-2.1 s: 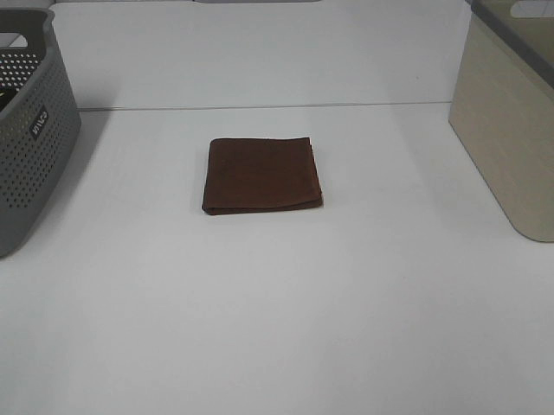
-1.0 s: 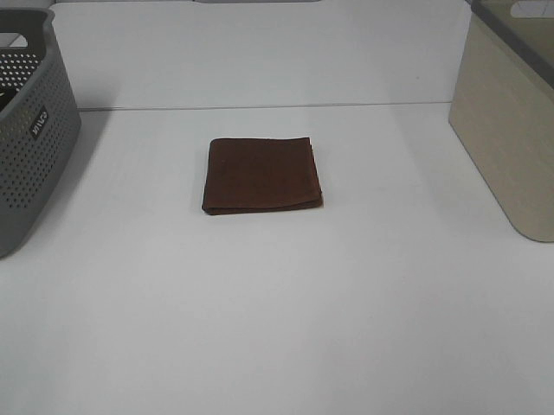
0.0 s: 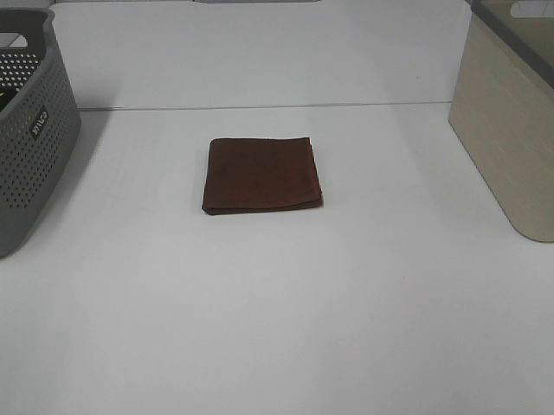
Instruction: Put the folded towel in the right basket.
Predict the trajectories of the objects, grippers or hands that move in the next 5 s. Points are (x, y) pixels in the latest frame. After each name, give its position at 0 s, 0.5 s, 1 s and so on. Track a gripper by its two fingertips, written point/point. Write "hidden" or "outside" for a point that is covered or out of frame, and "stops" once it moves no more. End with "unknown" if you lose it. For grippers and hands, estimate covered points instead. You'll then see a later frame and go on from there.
black robot gripper: outside outside outside outside outside outside outside outside (322, 130)/(353, 150) (301, 148)/(332, 167) (287, 168)/(306, 176)

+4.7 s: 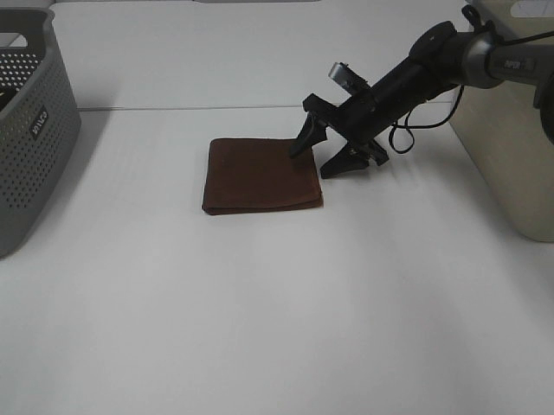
folded brown towel: (262, 175) (262, 168) (304, 124) (403, 47) (510, 11) hidden hidden hidden hidden hidden hidden
black robot gripper: (292, 156)/(323, 176) (287, 162)/(300, 164) (305, 101)/(312, 102) outside outside outside outside outside outside outside outside

